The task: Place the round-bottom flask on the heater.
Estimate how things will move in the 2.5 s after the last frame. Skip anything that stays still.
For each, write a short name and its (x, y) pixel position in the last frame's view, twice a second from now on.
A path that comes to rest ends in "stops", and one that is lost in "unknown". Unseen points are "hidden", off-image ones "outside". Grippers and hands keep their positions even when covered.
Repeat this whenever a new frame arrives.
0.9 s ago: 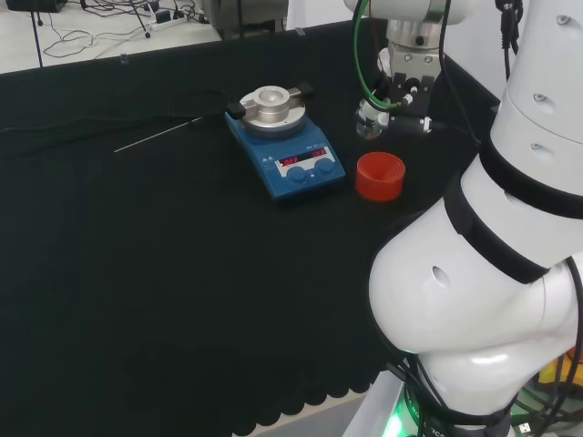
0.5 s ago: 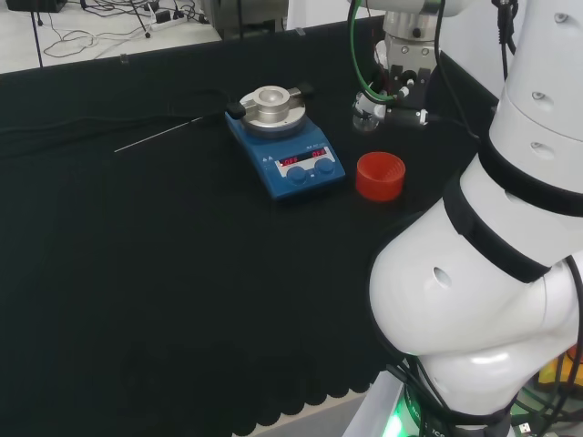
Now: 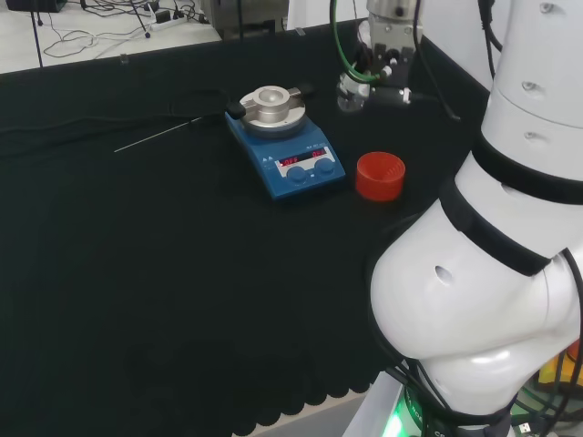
round-bottom glass flask: (351, 96) (320, 68) (293, 68) (276, 74) (272, 82) (271, 86)
robot's hand: (354, 88) (323, 59) (293, 57) (278, 65) (274, 74) (277, 77)

